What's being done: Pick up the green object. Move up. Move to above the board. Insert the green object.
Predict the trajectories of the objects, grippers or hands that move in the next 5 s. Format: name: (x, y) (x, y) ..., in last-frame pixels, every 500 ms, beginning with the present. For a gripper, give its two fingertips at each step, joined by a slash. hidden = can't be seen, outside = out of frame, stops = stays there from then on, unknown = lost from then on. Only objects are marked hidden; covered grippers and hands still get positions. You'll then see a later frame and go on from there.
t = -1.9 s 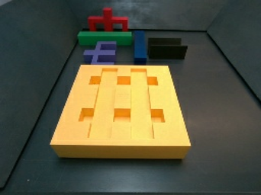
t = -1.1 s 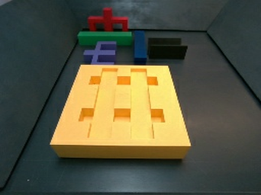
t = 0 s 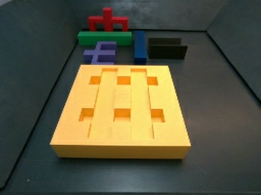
robot gripper: outside outside (126, 14)/(120, 5) (124, 22)/(120, 12) (120, 31)/(118, 20) (116, 38)/(115, 27) (114, 40)/(114, 30) (111, 41)/(111, 31) (111, 40)/(111, 33) stops

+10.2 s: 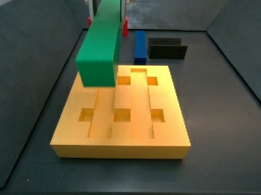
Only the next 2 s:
green rectangular bar: (102, 42) (103, 68) (104, 90) (105, 95) (104, 95)
robot gripper: (93, 23)/(123, 23) (95, 51)/(120, 52) (96, 76)/(119, 77) (97, 81)/(119, 81) (96, 81)/(117, 81)

